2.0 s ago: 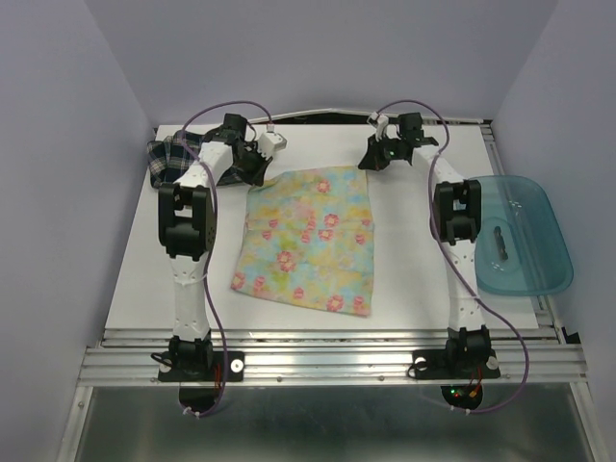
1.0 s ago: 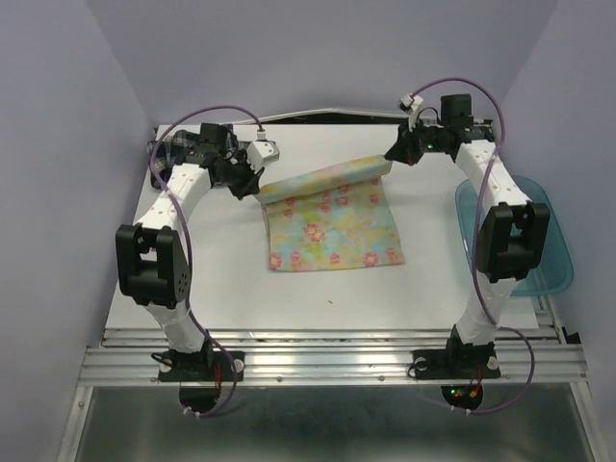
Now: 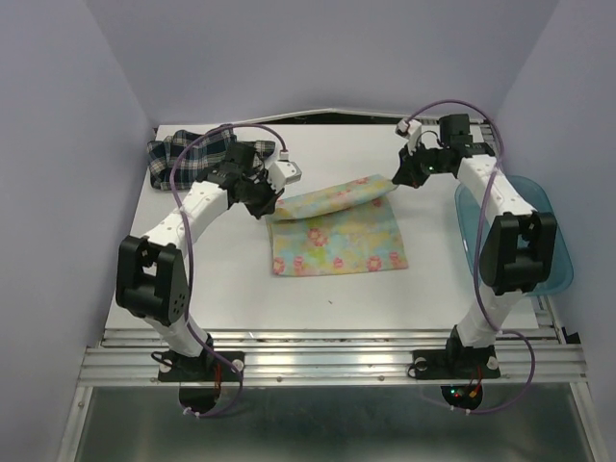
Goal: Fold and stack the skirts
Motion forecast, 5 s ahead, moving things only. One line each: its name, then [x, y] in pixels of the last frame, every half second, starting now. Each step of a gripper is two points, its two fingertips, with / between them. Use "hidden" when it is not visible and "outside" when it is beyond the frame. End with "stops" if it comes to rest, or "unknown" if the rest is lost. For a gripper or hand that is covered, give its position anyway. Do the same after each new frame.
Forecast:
pastel floral skirt: [339, 230] [343, 242] [346, 246] [344, 244] [338, 240] [330, 237] [327, 235] [315, 228] [309, 227] stops
robot's left gripper: [274, 211]/[274, 211] [279, 249]/[279, 249] [280, 257]/[284, 274] [291, 257]/[294, 265] [292, 275]/[294, 279] [305, 251]/[311, 259] [309, 267]/[315, 277] [319, 267]/[324, 274] [320, 256]/[327, 263] [318, 264]/[324, 269] [322, 271]/[322, 271]
robot's right gripper: [393, 181]/[393, 181] [405, 220]/[405, 220] [403, 242]/[411, 225] [391, 248]/[400, 242] [377, 214]/[386, 211] [374, 181]/[386, 181] [370, 251]/[377, 257] [360, 212]/[363, 215] [357, 223]/[366, 230] [334, 249]/[339, 253] [337, 253]/[337, 253]

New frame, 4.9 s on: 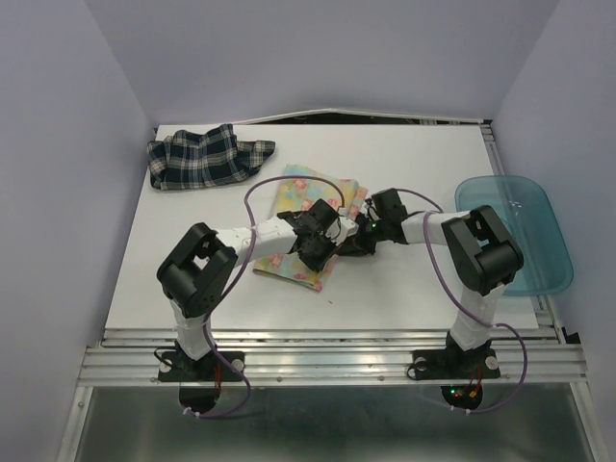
pastel floral skirt: [309, 227] [308, 228] [308, 230] [309, 232] [310, 231] [311, 229] [313, 228] [316, 224] [316, 220] [315, 216] [315, 213]
robot's left gripper: [322, 271]/[322, 271] [326, 262]/[326, 262] [324, 280]/[324, 280] [326, 281]/[328, 283] [328, 276]/[333, 282] [322, 227]/[337, 248] [281, 264]/[288, 286] [306, 270]/[307, 277] [315, 270]/[316, 276] [311, 249]/[318, 279] [301, 247]/[310, 278]
robot's right gripper: [337, 253]/[337, 253] [335, 255]/[335, 255] [338, 254]/[339, 254] [368, 201]/[371, 203] [355, 193]/[357, 194] [347, 185]/[358, 188] [348, 244]/[363, 254] [334, 263]/[347, 273] [335, 267]/[344, 273] [335, 267]/[335, 267] [327, 253]/[327, 253]

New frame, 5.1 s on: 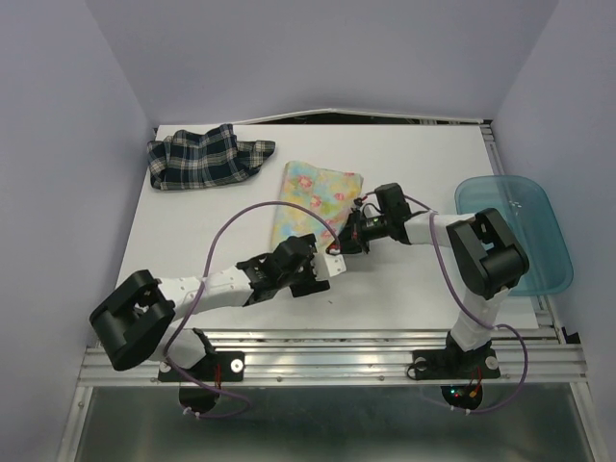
pastel floral skirt: [315, 213] [315, 214] [316, 216] [319, 215] [321, 216] [321, 222] [323, 230] [322, 230] [317, 236] [322, 244] [325, 253]
robot's left gripper: [302, 248]/[310, 278] [293, 249]/[300, 267] [297, 259]/[298, 261] [297, 258]/[300, 270] [300, 259]/[301, 263] [304, 271]/[304, 271] [304, 279]/[304, 279] [308, 273]/[308, 273] [311, 265]/[311, 265] [313, 278]/[313, 278] [319, 272]/[319, 272]
robot's right gripper: [326, 251]/[326, 251] [328, 251]/[328, 251] [332, 257]/[332, 257] [337, 260]/[337, 260] [340, 257]/[340, 257] [350, 223]/[358, 233] [313, 196]/[318, 201] [297, 230]/[300, 234] [289, 246]/[293, 251] [305, 175]/[315, 175] [315, 215]/[318, 214]

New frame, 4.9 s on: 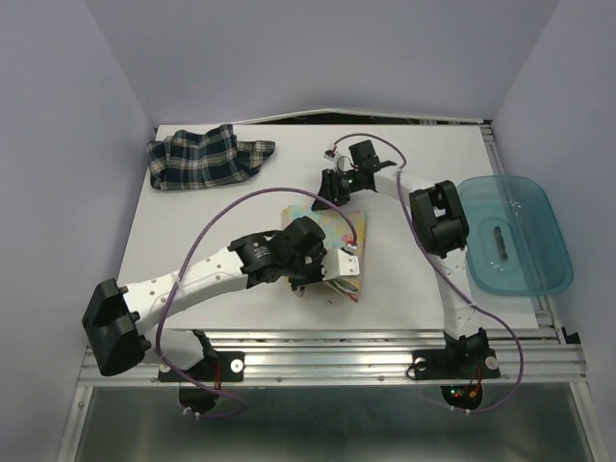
pastel floral skirt: [324, 249] [325, 268] [323, 274] [322, 277] [321, 276] [321, 277] [321, 277] [317, 273] [313, 260] stops
robot's left gripper: [316, 276]/[316, 276] [320, 264]/[320, 264] [314, 250]/[314, 250] [316, 248]/[316, 248] [310, 223]/[314, 244] [300, 211]/[312, 236] [313, 256]/[318, 266] [290, 254]/[296, 259] [291, 225]/[304, 234] [245, 190]/[271, 200] [264, 237]/[279, 238]
robot's right gripper: [314, 210]/[319, 210] [310, 240]/[311, 240] [309, 250]/[309, 250] [307, 253]/[309, 253] [305, 248]/[310, 249] [333, 197]/[344, 197] [335, 218]/[342, 219] [331, 225]/[337, 226] [337, 255]/[342, 255] [316, 200]/[325, 197] [305, 223]/[316, 221]

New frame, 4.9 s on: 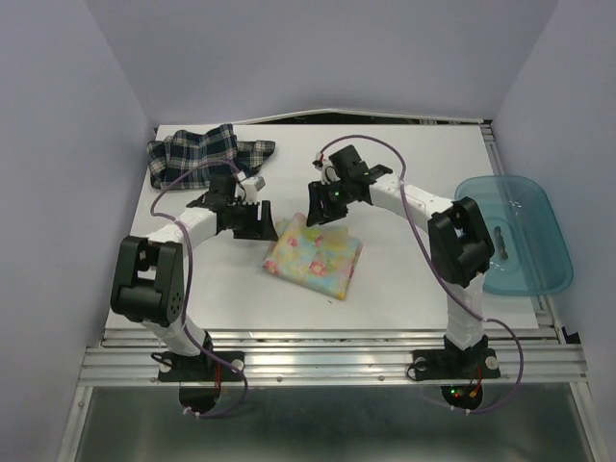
pastel floral skirt: [313, 257] [313, 258] [313, 258] [313, 259] [313, 259] [313, 261] [311, 259] [310, 252] [310, 252] [309, 243] [305, 229]
robot's left gripper: [262, 237]/[278, 238] [269, 234]/[278, 233] [277, 233]/[277, 233] [277, 232]/[277, 232] [277, 231]/[277, 231] [271, 228]/[280, 229] [256, 229]/[275, 232] [270, 242]/[284, 244] [275, 242]/[287, 243] [279, 242]/[289, 239] [280, 225]/[280, 225]
robot's right gripper: [307, 225]/[318, 223] [301, 218]/[313, 216] [290, 220]/[306, 217] [283, 220]/[297, 216] [279, 224]/[288, 220] [283, 225]/[283, 225] [279, 222]/[279, 222] [276, 217]/[276, 217] [277, 216]/[277, 216] [279, 207]/[279, 207] [278, 200]/[292, 198]

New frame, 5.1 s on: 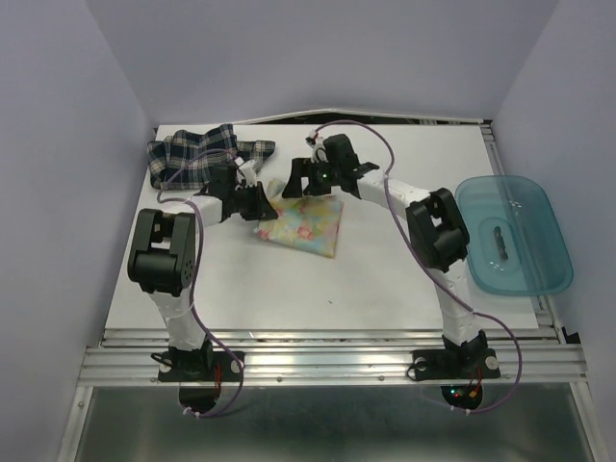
pastel floral skirt: [301, 219] [265, 162] [253, 144] [231, 134] [213, 128] [212, 145] [208, 146] stops
robot's left gripper: [275, 215]/[275, 215] [251, 155]/[251, 155] [240, 134]/[241, 134] [218, 123]/[219, 123] [193, 125]/[194, 125] [189, 154]/[190, 154] [166, 145]/[183, 144] [157, 123]/[175, 124] [178, 129]/[187, 129] [167, 144]/[180, 142] [132, 98]/[166, 102]
robot's right gripper: [284, 195]/[304, 192] [335, 175]/[358, 174] [332, 182]/[355, 181] [333, 187]/[356, 185] [333, 187]/[356, 186] [333, 190]/[357, 188] [333, 191]/[356, 189] [334, 195]/[357, 194] [335, 197]/[358, 195] [339, 202]/[362, 200] [371, 183]/[398, 180]

